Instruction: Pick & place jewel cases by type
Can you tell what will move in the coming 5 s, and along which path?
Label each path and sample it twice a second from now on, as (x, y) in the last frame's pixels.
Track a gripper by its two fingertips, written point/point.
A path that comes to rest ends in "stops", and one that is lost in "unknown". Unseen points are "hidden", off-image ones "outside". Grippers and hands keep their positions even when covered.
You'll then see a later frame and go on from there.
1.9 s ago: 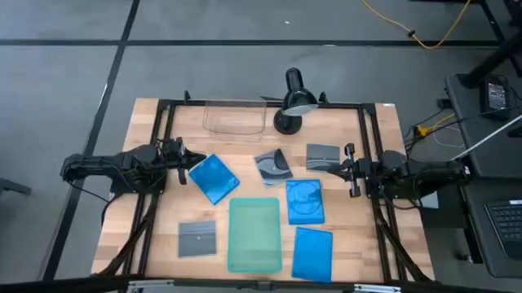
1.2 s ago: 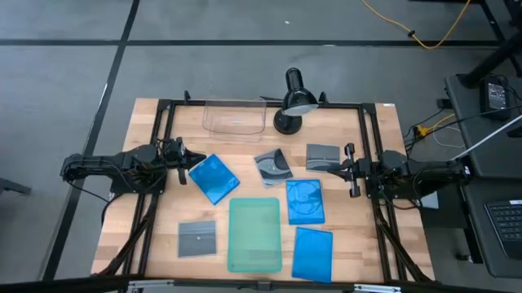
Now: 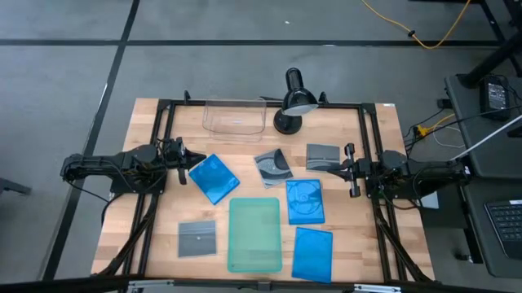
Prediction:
robot's left gripper: (207, 157)/(207, 158) (207, 157)/(207, 158) (207, 157)/(207, 158) (207, 157)/(207, 158) (207, 157)/(207, 158) (207, 157)/(207, 158) (207, 157)/(207, 158) (206, 151)/(206, 151) (201, 137)/(201, 137) (201, 138)/(201, 138) (204, 123)/(204, 124)
robot's right gripper: (327, 171)/(327, 170) (327, 171)/(327, 170) (327, 171)/(327, 170) (327, 171)/(327, 170) (327, 171)/(327, 170) (327, 171)/(327, 170) (327, 170)/(327, 170) (327, 170)/(327, 170) (328, 169)/(328, 169) (333, 158)/(333, 157) (341, 141)/(341, 141)

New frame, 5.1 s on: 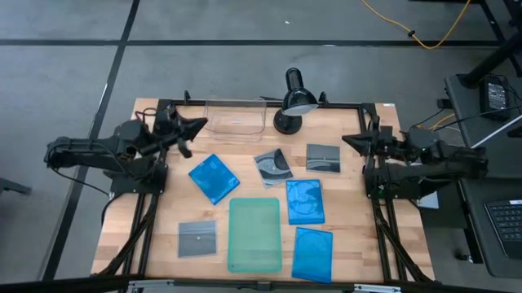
robot's left gripper: (210, 119)/(210, 119) (245, 123)/(245, 123) (259, 146)/(259, 146) (257, 157)/(257, 157) (248, 164)/(248, 164) (248, 169)/(248, 169) (247, 167)/(252, 167) (260, 174)/(268, 174) (260, 179)/(267, 178) (255, 177)/(263, 176) (256, 174)/(264, 173)
robot's right gripper: (341, 138)/(341, 138) (338, 137)/(338, 136) (325, 154)/(325, 154) (305, 153)/(305, 153) (299, 162)/(299, 162) (294, 161)/(294, 161) (292, 165)/(292, 165) (289, 164)/(289, 164) (290, 164)/(290, 164) (288, 167)/(288, 167) (287, 168)/(287, 168)

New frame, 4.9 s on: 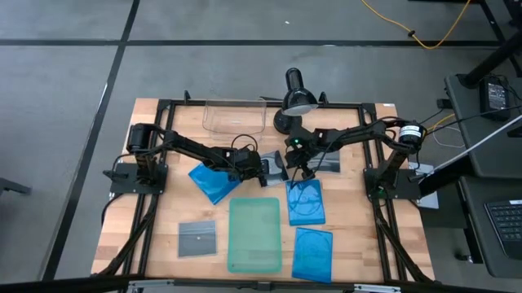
black CD jewel case: (272, 168) (272, 168) (271, 164) (272, 160) (273, 158) (273, 157) (272, 156) (274, 160) (272, 151) (262, 130) (262, 125)
robot's left gripper: (256, 175)/(264, 173) (258, 173)/(265, 171) (258, 167)/(265, 166) (260, 162)/(267, 161) (269, 155)/(276, 154) (267, 162)/(274, 161) (269, 160)/(271, 160) (270, 163)/(271, 163) (267, 155)/(268, 155) (252, 136)/(253, 136) (250, 131)/(250, 131)
robot's right gripper: (287, 168)/(287, 168) (287, 170)/(287, 170) (287, 169)/(287, 169) (286, 169)/(286, 169) (286, 169)/(286, 169) (285, 168)/(285, 168) (286, 168)/(285, 168) (290, 169)/(290, 168) (298, 156)/(298, 156) (302, 138)/(302, 138) (312, 126)/(312, 126)

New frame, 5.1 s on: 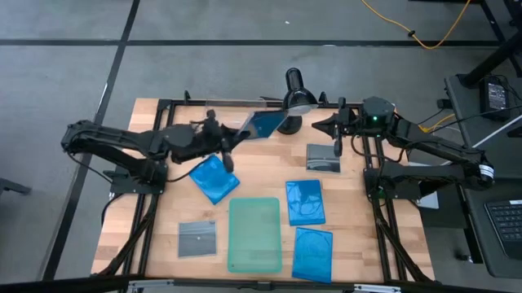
black CD jewel case: (263, 125) (243, 125) (238, 120) (238, 118) (240, 122) (243, 125) (245, 129) (248, 129) (240, 118) (230, 100) (231, 96)
robot's left gripper: (249, 133)/(249, 133) (232, 130)/(232, 131) (228, 129)/(228, 129) (227, 130)/(227, 131) (233, 136)/(234, 136) (234, 136)/(234, 136) (235, 139)/(235, 139) (236, 139)/(236, 140) (231, 129)/(232, 129) (221, 107)/(221, 107) (229, 102)/(230, 103)

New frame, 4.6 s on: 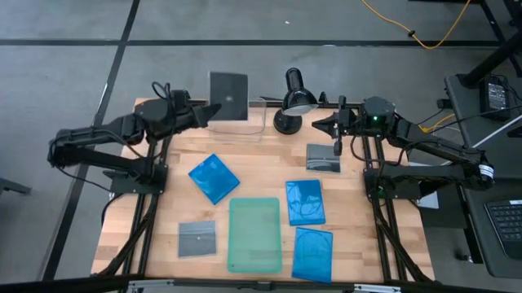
black CD jewel case: (228, 96) (232, 96) (235, 97) (237, 106) (238, 111) (238, 113) (235, 116) (232, 118) (231, 120) stops
robot's left gripper: (221, 105)/(221, 105) (231, 103)/(231, 103) (229, 103)/(230, 103) (233, 111)/(233, 111) (235, 116)/(236, 116) (234, 120)/(234, 120) (231, 125)/(232, 125) (232, 124)/(232, 124) (230, 124)/(234, 124) (226, 129)/(229, 129) (224, 127)/(228, 127)

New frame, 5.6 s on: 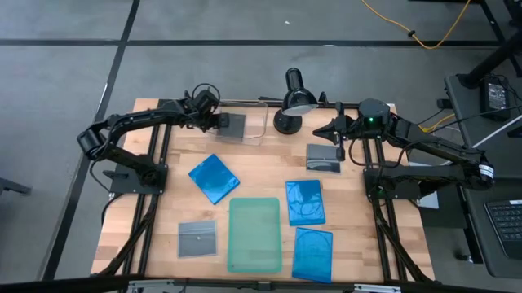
blue disc case: (214, 179) (214, 179) (214, 179) (214, 179) (214, 179) (214, 179) (214, 179) (216, 178) (220, 175) (225, 173) (225, 173)
robot's left gripper: (217, 125)/(221, 125) (218, 117)/(222, 117) (218, 119)/(220, 119) (211, 150)/(214, 151) (203, 179)/(206, 179) (195, 192)/(195, 192) (188, 187)/(188, 187) (191, 183)/(191, 183) (206, 173)/(206, 173) (214, 163)/(214, 163) (202, 169)/(202, 169)
robot's right gripper: (313, 134)/(313, 132) (313, 134)/(313, 132) (314, 136)/(314, 135) (311, 145)/(310, 144) (289, 156)/(288, 155) (285, 158)/(285, 157) (286, 154)/(286, 153) (283, 160)/(283, 159) (280, 163)/(280, 162) stops

